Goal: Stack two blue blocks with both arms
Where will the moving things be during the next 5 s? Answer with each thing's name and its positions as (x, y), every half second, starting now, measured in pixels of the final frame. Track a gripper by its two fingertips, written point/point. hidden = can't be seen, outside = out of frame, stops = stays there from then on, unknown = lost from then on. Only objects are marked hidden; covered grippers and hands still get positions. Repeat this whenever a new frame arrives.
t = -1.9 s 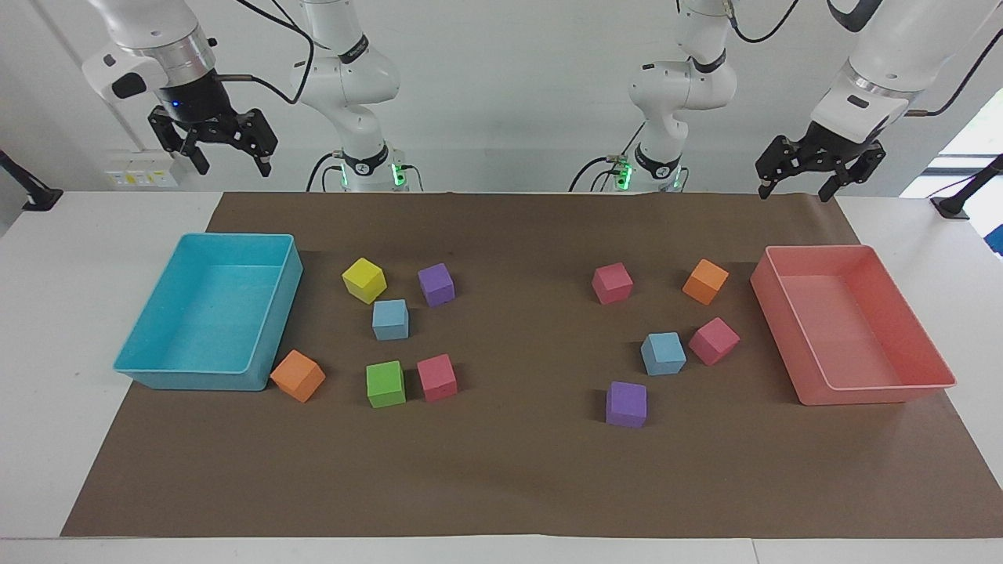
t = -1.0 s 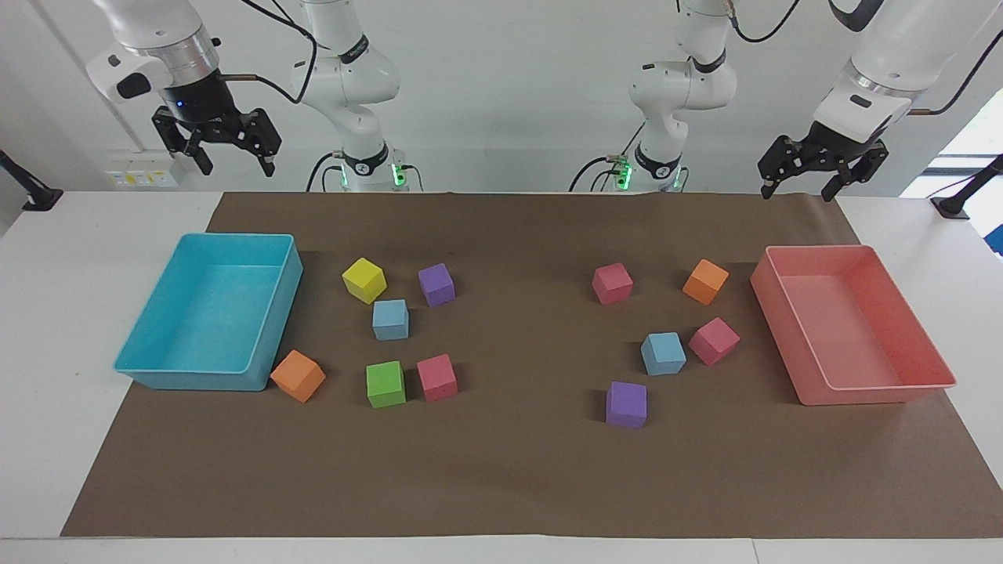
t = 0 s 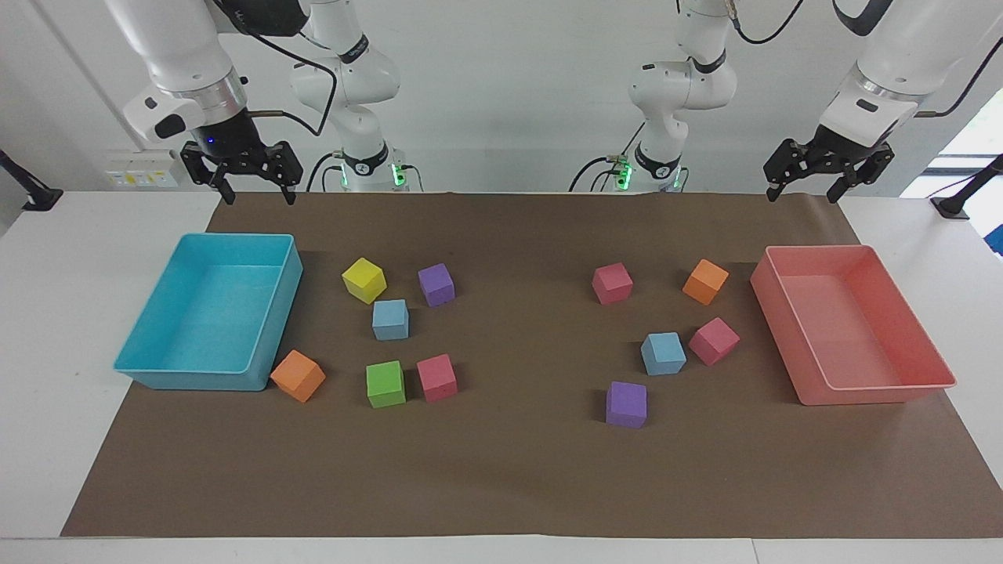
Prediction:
blue block: (390, 320) (390, 320) (390, 320) (390, 320) (390, 320) (390, 320) (390, 320) (389, 321) (385, 322) (380, 312) (423, 310)
robot's right gripper: (243, 216)/(298, 216) (282, 268)/(336, 265) (319, 302)/(369, 297) (351, 322)/(396, 315) (365, 324)/(408, 317) (368, 321)/(409, 313) (369, 322)/(410, 315) (372, 324)/(407, 318) (374, 324)/(401, 319) (367, 308)/(397, 305) (407, 302)/(438, 301)

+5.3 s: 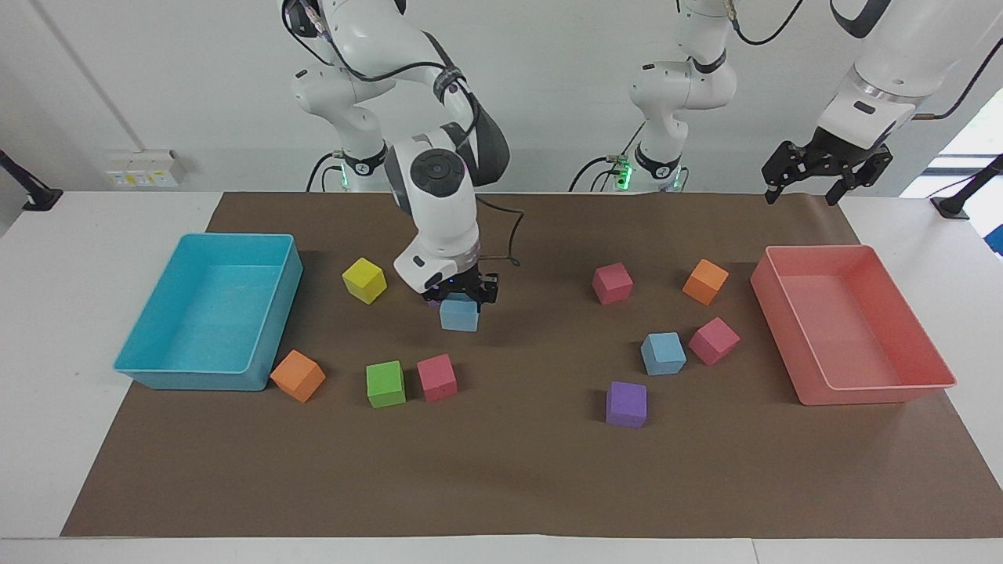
blue block: (459, 312) (495, 318) (510, 324) (526, 325) stops
blue block: (663, 352) (663, 352) (663, 352) (663, 352) (663, 352) (663, 352) (663, 352) (663, 352) (664, 354) (663, 354) (628, 331)
robot's left gripper: (774, 200)/(830, 201) (773, 209)/(829, 210) (769, 231)/(825, 232) (755, 269)/(810, 272) (712, 304)/(764, 307) (668, 335)/(715, 334) (656, 344)/(700, 343) (647, 353)/(690, 352) (641, 358)/(683, 356) (648, 360)/(675, 357) (631, 335)/(658, 333)
robot's right gripper: (446, 309)/(476, 311) (484, 319)/(512, 320) (504, 324)/(531, 324) (509, 327)/(536, 326) (514, 325)/(540, 324) (512, 325)/(539, 324) (510, 325)/(539, 323) (492, 318)/(536, 317) (465, 283)/(514, 283) (456, 258)/(504, 254) (461, 285)/(501, 272)

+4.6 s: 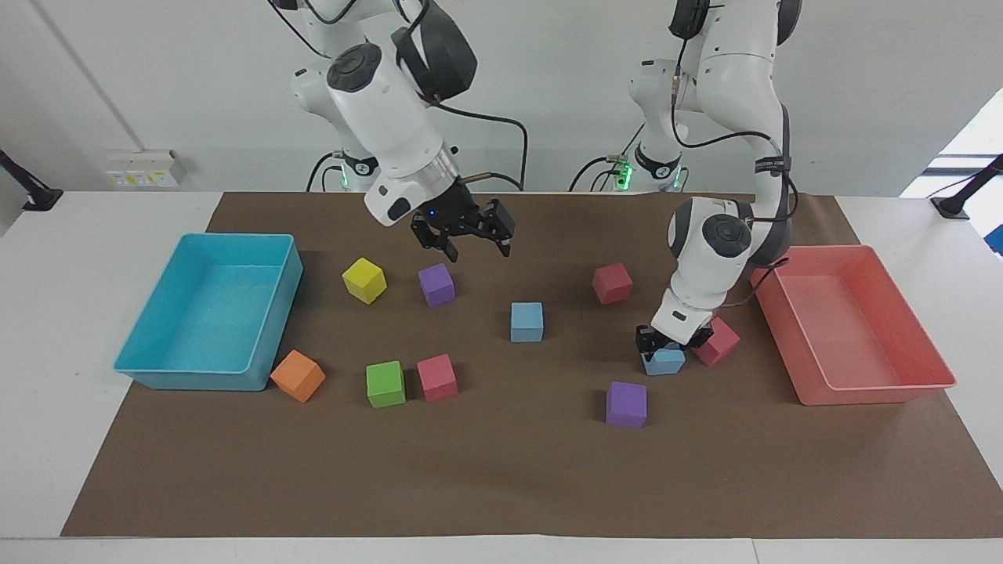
blue block: (663, 354) (617, 324) (585, 313) (554, 309) (535, 308) stops
robot's left gripper: (649, 359)/(675, 357) (614, 329)/(641, 328) (554, 310)/(582, 311) (526, 310)/(554, 312) (517, 309)/(544, 311) (511, 309)/(537, 309) (512, 309)/(538, 309) (516, 311)/(543, 311) (517, 313)/(543, 310) (518, 313)/(544, 310) (513, 313)/(554, 308)
robot's right gripper: (450, 263)/(497, 257) (462, 290)/(501, 277) (470, 301)/(490, 294) (485, 313)/(485, 313) (486, 323)/(487, 323) stops

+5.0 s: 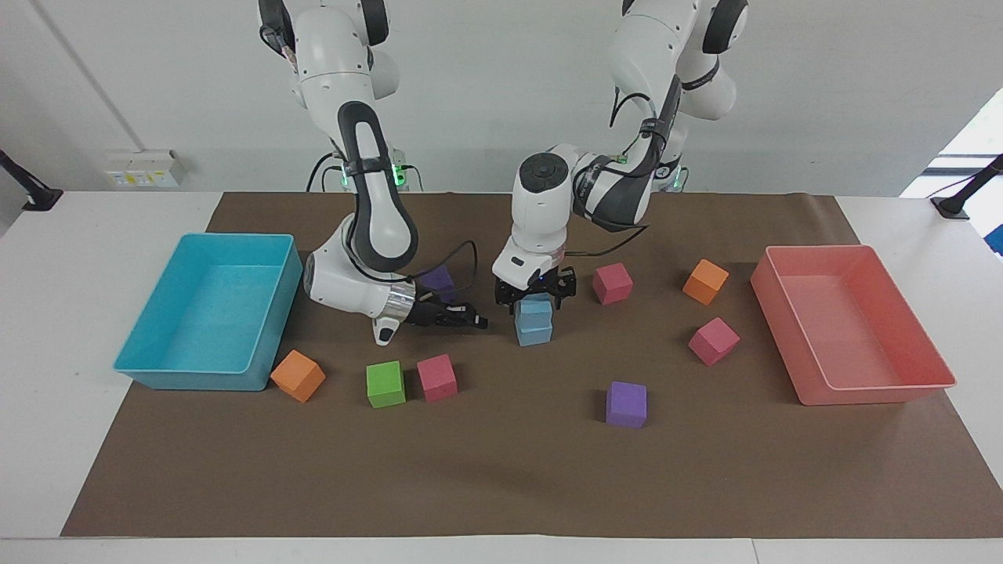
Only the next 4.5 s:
robot's left gripper: (514, 313)/(553, 309) (523, 309)/(568, 304) (573, 279)/(621, 276) (645, 251)/(696, 251) (714, 226)/(769, 229) (743, 205)/(799, 208) (752, 189)/(808, 192) stops
robot's right gripper: (485, 326)/(485, 326) (485, 326)/(485, 326) (485, 325)/(485, 325) (457, 317)/(457, 317) (402, 313)/(406, 313) (316, 290)/(359, 287) (262, 247)/(314, 246) (215, 219)/(266, 223) (189, 187)/(242, 192) (176, 152)/(233, 158)

